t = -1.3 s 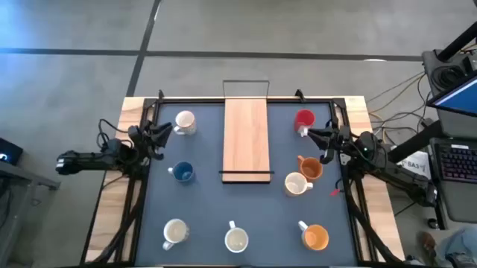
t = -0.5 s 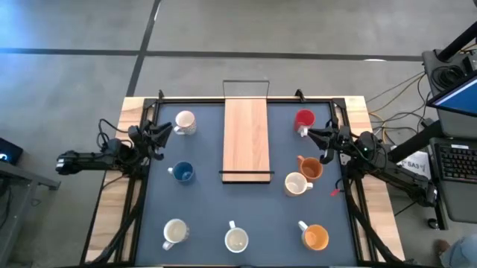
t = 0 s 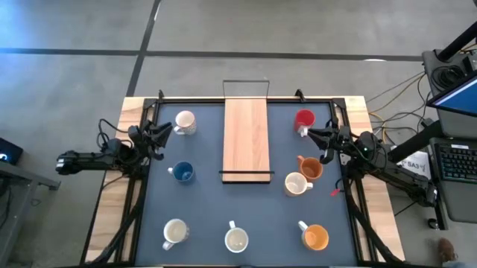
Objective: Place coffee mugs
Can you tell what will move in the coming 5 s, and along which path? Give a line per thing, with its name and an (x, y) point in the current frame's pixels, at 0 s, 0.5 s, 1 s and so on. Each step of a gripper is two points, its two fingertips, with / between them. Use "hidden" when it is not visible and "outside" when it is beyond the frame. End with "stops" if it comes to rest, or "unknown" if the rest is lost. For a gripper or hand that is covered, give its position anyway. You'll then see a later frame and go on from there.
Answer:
robot's left gripper: (172, 124)/(172, 126) (171, 124)/(172, 126) (171, 124)/(172, 126) (171, 124)/(172, 126) (171, 124)/(172, 126) (171, 124)/(172, 126) (171, 124)/(172, 126) (178, 128)/(178, 130) (181, 126)/(184, 128) (179, 127)/(184, 133) (184, 123)/(190, 129)

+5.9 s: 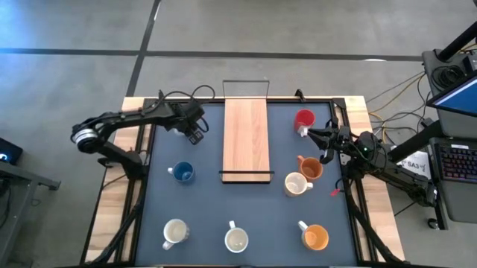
white patterned mug: (186, 123) hidden hidden hidden hidden hidden hidden hidden hidden (232, 108) (232, 108)
robot's left gripper: (191, 126)/(192, 128) (201, 122)/(201, 123) (216, 123)/(216, 123) (229, 127)/(229, 127) (235, 125)/(235, 126) (235, 119)/(236, 120) (238, 115)/(239, 116) (238, 110)/(240, 114) (239, 108)/(241, 111) (235, 106)/(237, 109) (216, 116)/(218, 120)

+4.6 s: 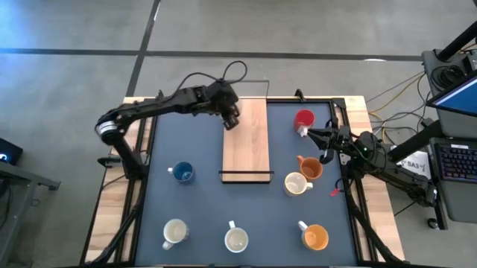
robot's left gripper: (232, 106)/(234, 110) (211, 119)/(213, 123) (199, 125)/(202, 128) (199, 124)/(201, 128) (199, 124)/(201, 128) (199, 125)/(201, 128) (198, 126)/(200, 130) stops
robot's right gripper: (306, 133)/(306, 131) (306, 133)/(306, 131) (306, 133)/(306, 131) (307, 131)/(307, 129) (307, 121)/(308, 120) (297, 121)/(299, 120) (292, 122)/(297, 119) (287, 120)/(291, 117) (293, 123)/(297, 120) (292, 127)/(295, 125) (291, 126)/(291, 126)

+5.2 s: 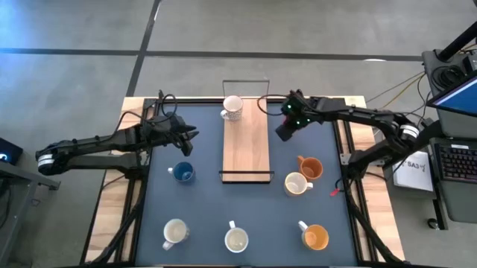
robot's left gripper: (197, 128)/(199, 132) (197, 129)/(199, 132) (195, 130)/(198, 133) (195, 130)/(198, 133) (195, 131)/(197, 134) (195, 131)/(197, 134) (195, 131)/(197, 134) (195, 131)/(197, 134) (195, 131)/(197, 134) (202, 130)/(204, 133) (203, 148)/(205, 151)
robot's right gripper: (283, 125)/(284, 124) (270, 121)/(270, 121) (260, 123)/(260, 122) (256, 118)/(256, 117) (252, 113)/(252, 113) (255, 111)/(255, 111) (255, 112)/(255, 111) (252, 111)/(253, 108) (254, 108)/(256, 106) (265, 124)/(266, 121) (278, 131)/(279, 129)

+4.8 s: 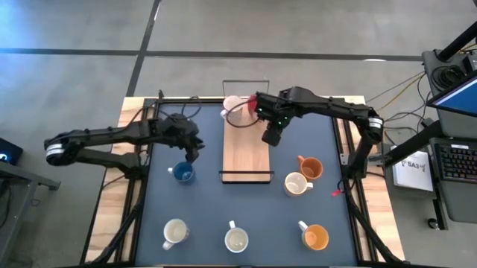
robot's left gripper: (203, 143)/(204, 146) (203, 158)/(205, 162) (191, 167)/(194, 169) (191, 174)/(193, 177) (195, 171)/(195, 172) (205, 157)/(205, 157) (221, 146)/(221, 147) (228, 146)/(228, 146) (232, 140)/(232, 140) (236, 137)/(236, 138) (236, 130)/(237, 131)
robot's right gripper: (273, 128)/(274, 126) (287, 139)/(289, 137) (299, 148)/(301, 145) (305, 151)/(306, 148) (303, 150)/(305, 148) (302, 150)/(303, 147) stops

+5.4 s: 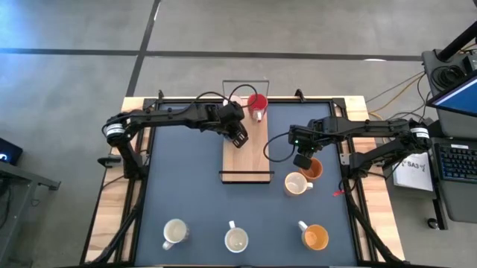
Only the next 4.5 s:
robot's left gripper: (238, 129)/(239, 130) (240, 130)/(241, 131) (241, 128)/(241, 129) (241, 132)/(242, 133) (240, 133)/(241, 133) (239, 133)/(240, 134) (239, 131)/(240, 132) (240, 134)/(241, 136) (242, 156)/(243, 158) (242, 157)/(243, 159)
robot's right gripper: (299, 150)/(300, 147) (299, 150)/(300, 147) (299, 150)/(301, 147) (299, 150)/(301, 147) (299, 150)/(300, 147) (299, 150)/(301, 147) (299, 150)/(301, 147) (304, 158)/(306, 156) (317, 177)/(318, 174) (316, 177)/(316, 173)

